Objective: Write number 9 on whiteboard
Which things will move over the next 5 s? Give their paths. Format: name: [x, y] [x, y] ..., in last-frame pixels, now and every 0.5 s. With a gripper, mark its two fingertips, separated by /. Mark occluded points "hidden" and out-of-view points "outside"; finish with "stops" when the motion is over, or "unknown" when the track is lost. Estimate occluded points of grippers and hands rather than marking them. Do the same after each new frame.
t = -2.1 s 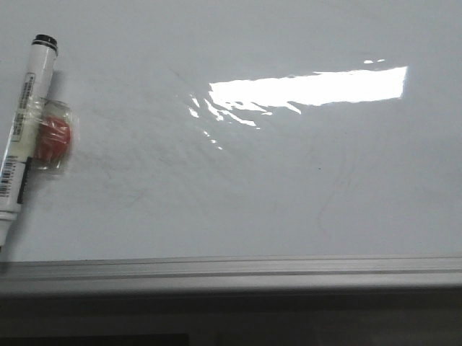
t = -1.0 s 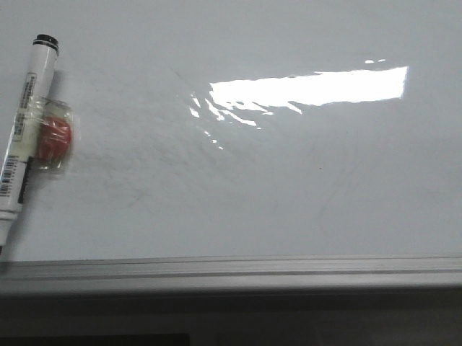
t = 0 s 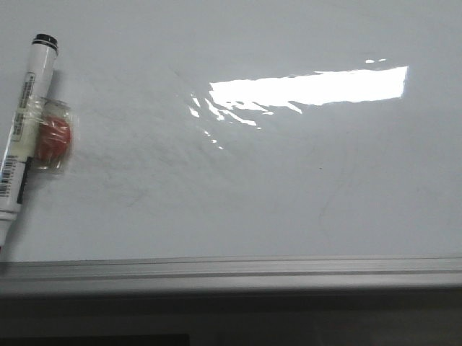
white marker with taped red magnet: [27, 137] [27, 137] [27, 137] [27, 137] [27, 137] [40, 139] [69, 137] [102, 132] [105, 129] [112, 114] [168, 40]
left gripper: outside outside outside outside outside [47, 186]/[28, 174] [66, 188]/[48, 168] [88, 192]/[70, 159] [95, 186]/[77, 149] [82, 176]/[63, 138] [11, 124]/[0, 90]
right gripper: outside outside outside outside outside outside outside [186, 54]/[250, 52] [122, 87]/[187, 84] [117, 83]/[159, 84] [188, 1]/[222, 13]

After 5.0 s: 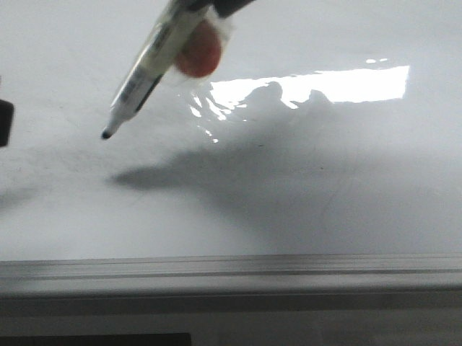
white marker with taped red magnet: [168, 40] [260, 0] [247, 0] [195, 57] [144, 115] [132, 117] [138, 118] [107, 117] [41, 123] [28, 124] [28, 124]
left gripper: [11, 124]/[0, 90] outside outside outside [117, 157]/[95, 110] [144, 172]/[107, 123] [147, 172]/[116, 132] [118, 159]/[89, 134] [61, 149]/[36, 139] [55, 136]/[30, 129] outside
right gripper: [188, 1]/[222, 13] outside outside outside [152, 67]/[196, 78] [135, 67]/[182, 78] [142, 72]/[187, 80] [106, 61]/[201, 72] [88, 57]/[211, 72] [104, 39]/[206, 55] outside

